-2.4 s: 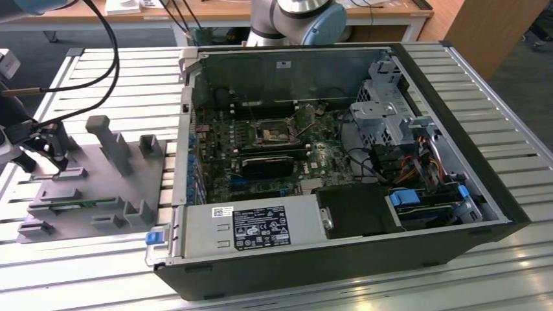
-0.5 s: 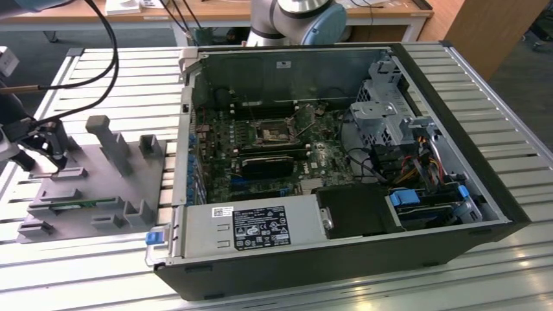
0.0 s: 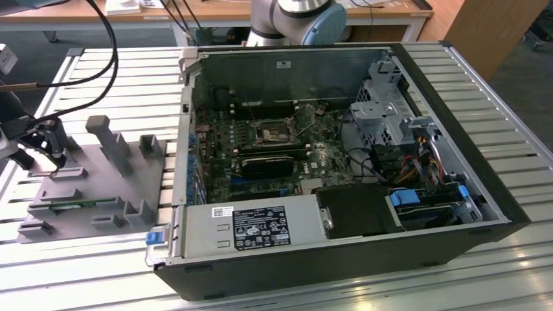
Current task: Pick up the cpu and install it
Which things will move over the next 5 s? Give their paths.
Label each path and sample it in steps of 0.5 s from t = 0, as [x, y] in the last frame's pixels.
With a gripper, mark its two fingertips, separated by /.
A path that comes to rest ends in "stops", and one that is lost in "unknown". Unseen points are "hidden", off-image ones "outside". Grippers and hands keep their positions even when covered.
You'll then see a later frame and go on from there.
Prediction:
square silver cpu: [43, 165] [42, 163] [41, 162] [41, 162] [41, 161] [40, 160] [40, 160] [39, 159] stops

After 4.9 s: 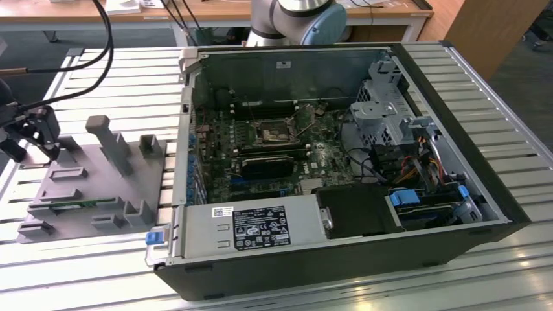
square silver cpu: [36, 156] [36, 156] [35, 155] [35, 155] [34, 154] [33, 153] [32, 152] [31, 151] [30, 150] [28, 148] [27, 146]
gripper: [59, 166]/[31, 168] [58, 165]/[30, 167] [58, 164]/[30, 167] [57, 164]/[29, 166] [57, 163]/[29, 165] [56, 162]/[28, 164] [56, 162]/[27, 164] [55, 161]/[26, 163] [53, 159]/[24, 161] [51, 157]/[22, 159] [50, 156]/[21, 158]

